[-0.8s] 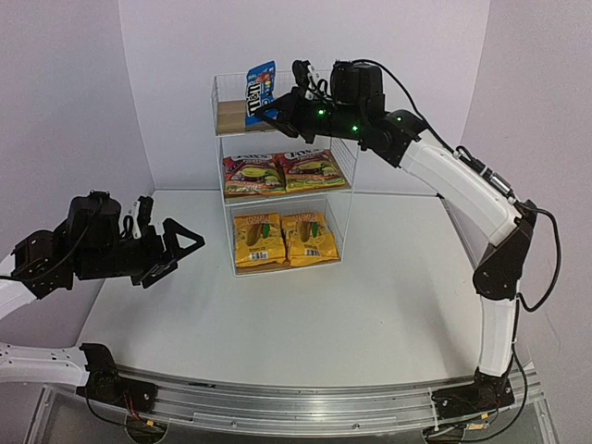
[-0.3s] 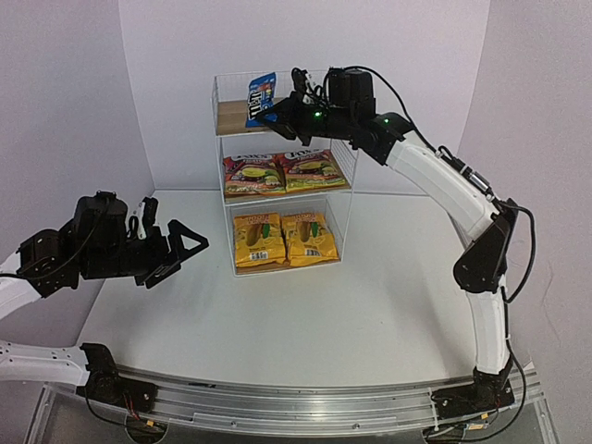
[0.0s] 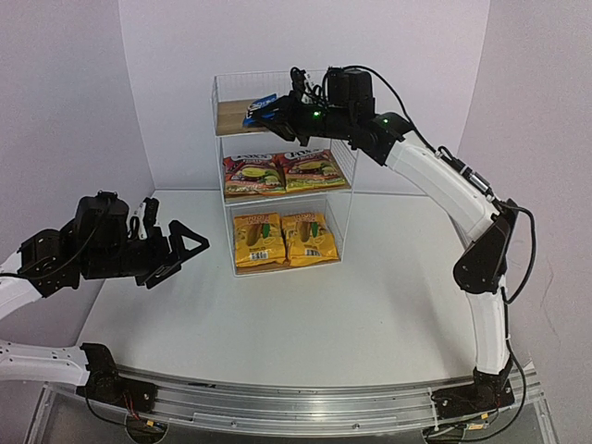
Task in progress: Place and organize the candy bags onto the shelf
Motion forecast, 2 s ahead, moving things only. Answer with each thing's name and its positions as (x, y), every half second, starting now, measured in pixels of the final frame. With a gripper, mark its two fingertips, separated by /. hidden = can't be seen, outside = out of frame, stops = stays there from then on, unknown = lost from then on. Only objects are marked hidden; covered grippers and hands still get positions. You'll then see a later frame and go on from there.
robot's right gripper: (256, 116)/(260, 120) (263, 112)/(271, 121) (267, 112)/(281, 127) (268, 137)/(293, 159) (360, 218)/(390, 234)

